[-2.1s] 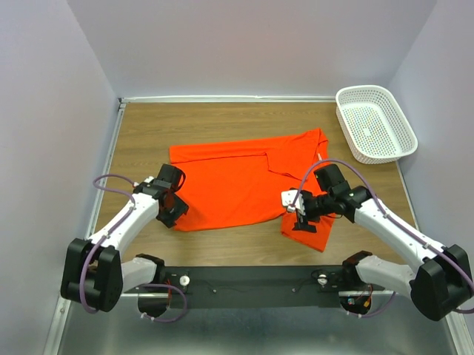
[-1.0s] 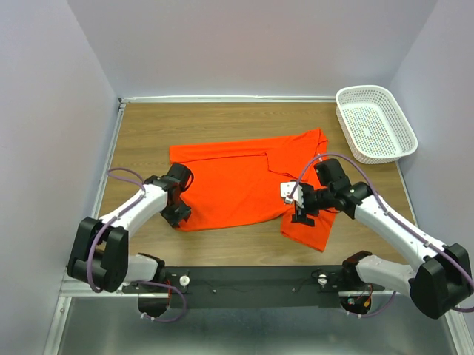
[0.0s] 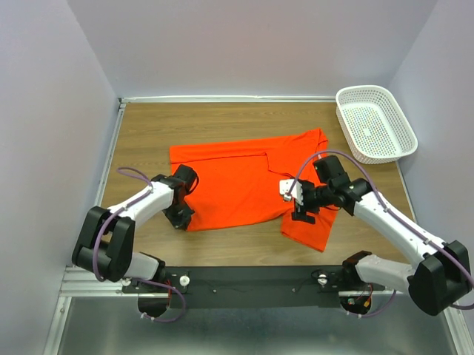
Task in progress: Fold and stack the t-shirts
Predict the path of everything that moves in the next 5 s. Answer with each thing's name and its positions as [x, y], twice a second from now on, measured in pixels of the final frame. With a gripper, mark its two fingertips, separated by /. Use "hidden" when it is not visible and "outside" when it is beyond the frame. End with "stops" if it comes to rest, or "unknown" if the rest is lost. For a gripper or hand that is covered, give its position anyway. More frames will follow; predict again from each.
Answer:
orange t-shirt: [258, 186] [258, 186] [258, 186] [258, 186] [258, 186] [259, 186] [259, 186] [259, 186] [259, 184] [256, 179] [256, 175]
robot's left gripper: [185, 228]/[185, 228] [188, 222]/[188, 222] [189, 223]/[189, 223] [191, 224]/[191, 224] [193, 224]/[193, 224] [195, 224]/[195, 224] [196, 223]/[196, 223] [196, 224]/[196, 224] [198, 213]/[198, 213] [185, 208]/[185, 208] [180, 202]/[180, 202]
robot's right gripper: [293, 218]/[292, 196] [318, 240]/[309, 222] [328, 252]/[318, 241] [322, 255]/[314, 246] [322, 251]/[319, 242] [321, 252]/[318, 243] [317, 250]/[316, 245] [315, 245]/[315, 245] [309, 222]/[309, 222] [317, 196]/[317, 196] [316, 184]/[316, 184]

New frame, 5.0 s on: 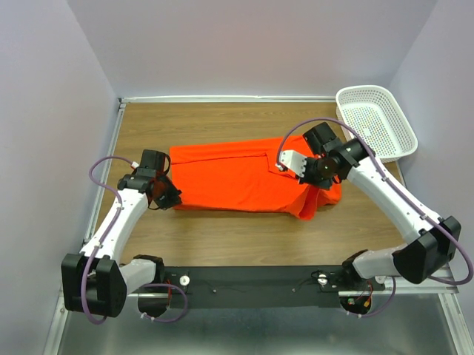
robot's left gripper: [180, 202]/[180, 202] [180, 203]/[180, 203] [181, 203]/[181, 203] [182, 205]/[182, 205] [183, 207]/[183, 207] [184, 206]/[184, 206] [183, 206]/[183, 206] [181, 201]/[181, 201] [180, 197]/[180, 197] [180, 194]/[180, 194] [176, 191]/[176, 191]
robot's right gripper: [316, 184]/[316, 184] [292, 228]/[292, 228] [280, 216]/[278, 201] [295, 230]/[295, 221] [289, 232]/[290, 223] [290, 229]/[290, 229] [303, 207]/[303, 207] [326, 189]/[326, 189] [333, 183]/[333, 183] [327, 177]/[327, 177] [319, 161]/[319, 161]

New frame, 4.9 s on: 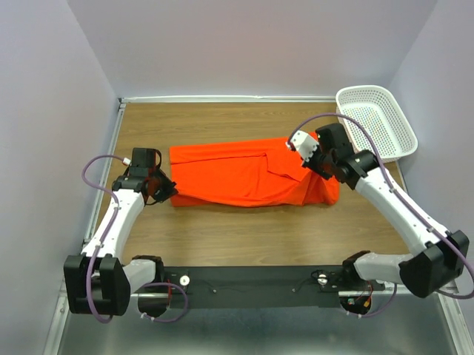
robot's left gripper: [176, 191]/[176, 191] [178, 190]/[178, 190] [178, 186]/[178, 186] [179, 188]/[179, 188] [181, 188]/[181, 188] [183, 193]/[183, 193] [184, 192]/[184, 192] [185, 192]/[185, 192] stops
robot's right gripper: [320, 165]/[320, 165] [314, 155]/[314, 155] [311, 161]/[311, 161] [314, 236]/[313, 228] [327, 248]/[320, 233] [320, 239]/[317, 232] [316, 236]/[313, 231] [297, 230]/[296, 228] [308, 236]/[305, 230] [312, 248]/[308, 243] [311, 250]/[307, 246]

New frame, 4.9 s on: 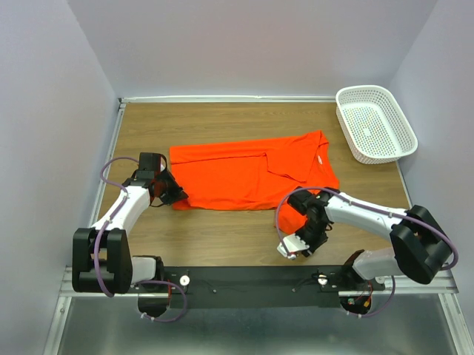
orange t-shirt: [257, 178] [257, 177] [257, 176] [256, 175] [255, 174] [255, 170] stops
robot's left gripper: [187, 195]/[187, 195] [188, 196]/[188, 196] [187, 195]/[187, 195] [186, 192]/[186, 192] [184, 191]/[184, 191] [176, 191]/[176, 191] [177, 189]/[177, 189] [177, 181]/[177, 181] [178, 173]/[178, 173] stops
robot's right gripper: [312, 250]/[307, 245] [307, 246]/[307, 246] [294, 220]/[294, 220] [301, 197]/[301, 197] [308, 184]/[308, 184] [323, 168]/[323, 168] [323, 153]/[323, 153] [318, 146]/[318, 146] [316, 143]/[316, 143] stops

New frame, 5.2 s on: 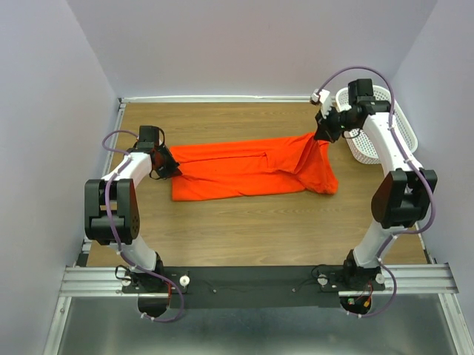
robot's left gripper: [181, 173]/[181, 173] [181, 173]/[181, 173] [181, 165]/[186, 162] [173, 166]/[181, 161] [156, 153]/[169, 150] [155, 159]/[169, 156] [156, 159]/[169, 156] stops
robot's right gripper: [314, 138]/[314, 138] [305, 131]/[305, 131] [292, 136]/[292, 136] [288, 132]/[288, 132] [281, 133]/[281, 133] [281, 132]/[281, 132] [282, 132]/[282, 132] [280, 134]/[285, 130] [282, 160]/[289, 156] [282, 161]/[289, 159] [284, 163]/[288, 162]

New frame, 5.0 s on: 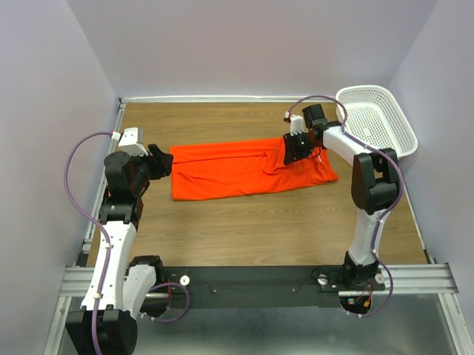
robot's left gripper: [158, 156]/[172, 155] [158, 156]/[172, 155] [158, 156]/[172, 155] [162, 158]/[175, 157] [163, 159]/[176, 157] [163, 159]/[177, 158] [163, 159]/[177, 158] [163, 159]/[177, 158] [177, 189]/[185, 184] [182, 204]/[188, 196] [181, 197]/[183, 193]
robot's right gripper: [284, 163]/[288, 162] [277, 153]/[277, 153] [255, 144]/[265, 139] [272, 157]/[278, 153] [268, 157]/[272, 155] [268, 158]/[268, 158] [261, 159]/[265, 156] [280, 143]/[282, 143] [329, 158]/[337, 154] [336, 172]/[343, 170] [337, 172]/[344, 170]

